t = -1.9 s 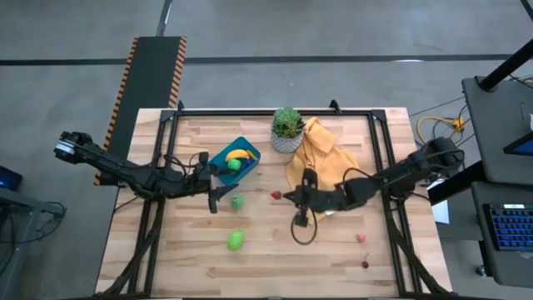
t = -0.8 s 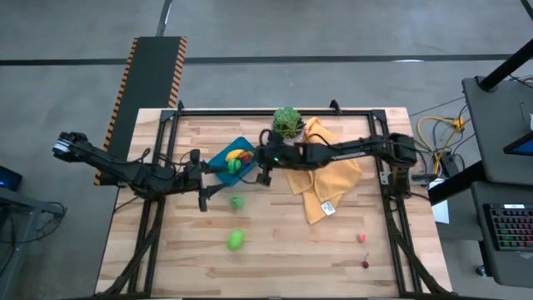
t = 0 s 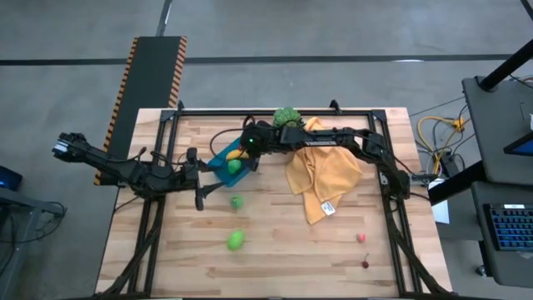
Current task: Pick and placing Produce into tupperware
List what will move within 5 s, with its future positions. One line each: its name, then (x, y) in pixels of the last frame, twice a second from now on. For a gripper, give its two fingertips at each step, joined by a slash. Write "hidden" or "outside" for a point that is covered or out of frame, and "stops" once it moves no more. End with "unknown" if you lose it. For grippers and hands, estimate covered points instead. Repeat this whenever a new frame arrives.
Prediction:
robot's right gripper: (247, 147)/(247, 147) (248, 149)/(248, 149) (247, 148)/(247, 148) (246, 149)/(248, 147) (242, 167)/(243, 164) (279, 197)/(278, 193) (325, 214)/(324, 211) (323, 225)/(322, 220) (313, 264)/(310, 251) (338, 243)/(346, 234) (354, 243)/(364, 237)

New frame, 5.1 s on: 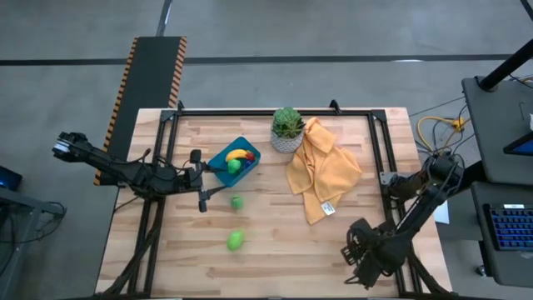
small pink fruit: hidden hidden hidden hidden hidden hidden (315, 241) (304, 251) (306, 256) (300, 237) (281, 202)
robot's right gripper: (355, 242)/(365, 236) (356, 239)/(366, 234) (357, 241)/(367, 236) (357, 241)/(364, 237) (357, 240)/(360, 239) (333, 238)/(335, 236) (311, 241)/(312, 238) (298, 250)/(298, 247) (304, 267)/(303, 263) (297, 244)/(297, 241) (275, 202)/(275, 199)

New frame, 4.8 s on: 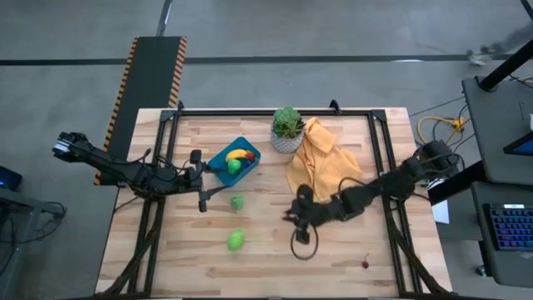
small pink fruit: (288, 215) (272, 183) (253, 162) stops
robot's right gripper: (283, 217)/(283, 214) (266, 187)/(266, 184) (253, 165)/(254, 162) (244, 158)/(244, 155) (250, 153)/(251, 151) (251, 154)/(251, 151) (249, 156)/(251, 150) (255, 157)/(255, 150) (317, 179)/(315, 170) (336, 197)/(333, 188) (354, 236)/(352, 229)

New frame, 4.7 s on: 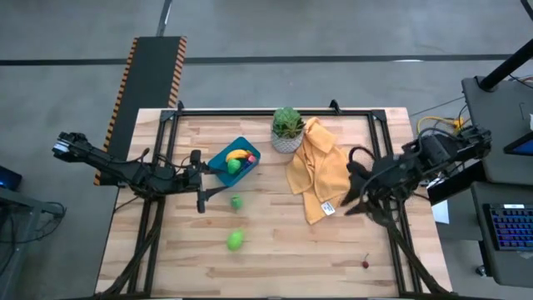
dark red cherry: (365, 263) hidden hidden hidden hidden hidden hidden hidden hidden hidden (328, 253)
robot's left gripper: (227, 172)/(228, 185) (227, 173)/(229, 186) (227, 173)/(229, 186) (227, 172)/(229, 185) (227, 172)/(229, 185) (229, 173)/(230, 186) (233, 176)/(235, 189) (233, 177)/(234, 190) (233, 178)/(234, 191) (234, 188)/(232, 201) (234, 190)/(231, 203)
robot's right gripper: (345, 214)/(342, 207) (361, 250)/(361, 243) (365, 267)/(369, 262) (367, 278)/(374, 274) (359, 273)/(373, 267) (358, 265)/(370, 261) (359, 266)/(371, 261) (362, 266)/(371, 262) (363, 265)/(368, 263) (357, 263)/(358, 262) (325, 254)/(326, 252)

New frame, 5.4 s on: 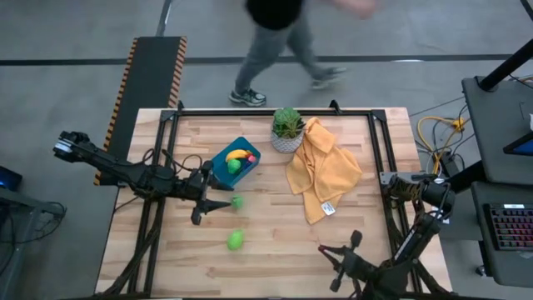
dark red cherry: (321, 248) (321, 254) hidden (290, 277) (263, 251) (254, 212) (251, 171) hidden (247, 163) stops
robot's right gripper: (319, 247)/(320, 246) (320, 253)/(321, 253) outside (289, 276)/(289, 275) (262, 253)/(262, 252) (253, 214)/(253, 213) (250, 172)/(250, 172) (237, 163)/(237, 162) (247, 162)/(247, 161) (248, 158)/(248, 157) (250, 155)/(250, 154)

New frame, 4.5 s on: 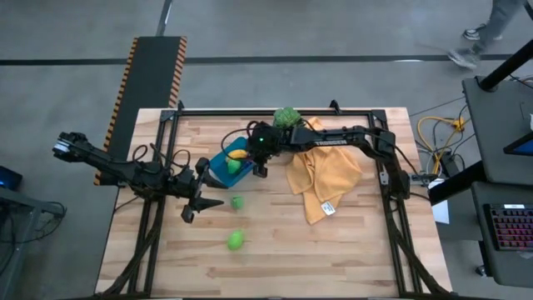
robot's right gripper: (248, 158)/(248, 157) (250, 155)/(250, 154) (250, 155)/(250, 154) (250, 156)/(251, 152) (252, 157)/(253, 153) (271, 185)/(270, 181) (288, 226)/(285, 218) (277, 238)/(274, 220) (286, 239)/(279, 223) (325, 210)/(321, 195) (334, 190)/(331, 176)

